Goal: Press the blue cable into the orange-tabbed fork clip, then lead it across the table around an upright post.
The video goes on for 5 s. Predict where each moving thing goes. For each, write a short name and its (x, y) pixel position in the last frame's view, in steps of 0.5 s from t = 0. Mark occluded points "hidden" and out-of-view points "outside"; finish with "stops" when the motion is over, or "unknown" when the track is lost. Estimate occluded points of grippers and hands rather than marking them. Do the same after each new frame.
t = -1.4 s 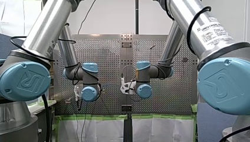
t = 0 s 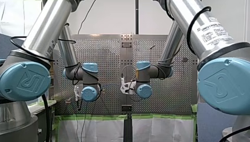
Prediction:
blue cable: (90, 107) (90, 108) (90, 109) (89, 109) (90, 107) (90, 106) (89, 109) (87, 109) (87, 110) (87, 112) (87, 112)
robot's left gripper: (98, 87) (98, 87) (98, 87) (97, 94) (96, 94) (98, 85) (94, 91) (89, 92) (90, 99) (93, 99) (88, 97)
robot's right gripper: (134, 84) (134, 84) (134, 84) (135, 92) (136, 97) (135, 84) (135, 91) (134, 88) (138, 90) (138, 97) (138, 105)

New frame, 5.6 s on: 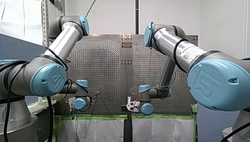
blue cable: (86, 113) (86, 112) (86, 112) (87, 112) (88, 111) (88, 110) (89, 109) (90, 109) (91, 108) stops
robot's left gripper: (90, 99) (87, 93) (88, 92) (88, 100) (89, 98) (88, 99) (89, 97) (88, 98) (88, 97) (88, 103) (89, 100)
robot's right gripper: (137, 104) (138, 104) (139, 102) (140, 101) (142, 99) (145, 97) (148, 95) (153, 95) stops

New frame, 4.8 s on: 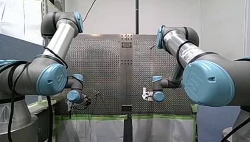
robot's left gripper: (89, 102) (90, 97) (91, 95) (92, 95) (92, 96) (97, 95) (104, 91) (104, 95) (106, 95) (106, 93) (107, 91)

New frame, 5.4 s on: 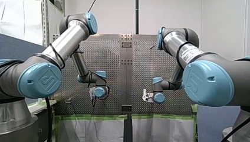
blue cable: (96, 107) (96, 106) (96, 103) (97, 101) (97, 99) (98, 97) (98, 94) (98, 93) (99, 92) (100, 90) (101, 90)
robot's left gripper: (108, 89) (109, 89) (113, 84) (115, 84) (117, 77) (119, 76) (120, 71) (120, 71) (121, 68) (124, 59) (127, 54)
robot's right gripper: (153, 97) (153, 97) (153, 90) (153, 87) (152, 80) (149, 69) (146, 60) (144, 51) (144, 43) (147, 38) (150, 38)

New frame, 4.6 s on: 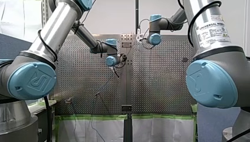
blue cable: (100, 90) (101, 90) (102, 89) (103, 89) (104, 89) (105, 89) (107, 89) (109, 90) (114, 90) (120, 91) (124, 91)
robot's left gripper: (125, 57) (128, 53) (132, 48) (134, 49) (138, 51) (138, 54) (138, 54) (135, 57) (135, 61) stops
robot's right gripper: (147, 38) (151, 38) (155, 36) (160, 36) (166, 38) (170, 49) (170, 61) (171, 65) (173, 67) (173, 71) (173, 72)

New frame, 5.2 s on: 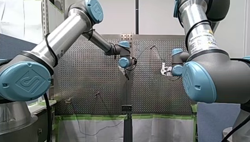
blue cable: (125, 91) (128, 90) (131, 87) (131, 85) (132, 82) (134, 80) (135, 78) (135, 77) (136, 76) stops
robot's left gripper: (135, 61) (135, 61) (135, 61) (136, 61) (137, 62) (137, 65) (137, 68) (138, 65) (142, 60) (144, 45) (148, 41)
robot's right gripper: (173, 72) (174, 80) (178, 83) (179, 92) (180, 107) (182, 123) (181, 129) stops

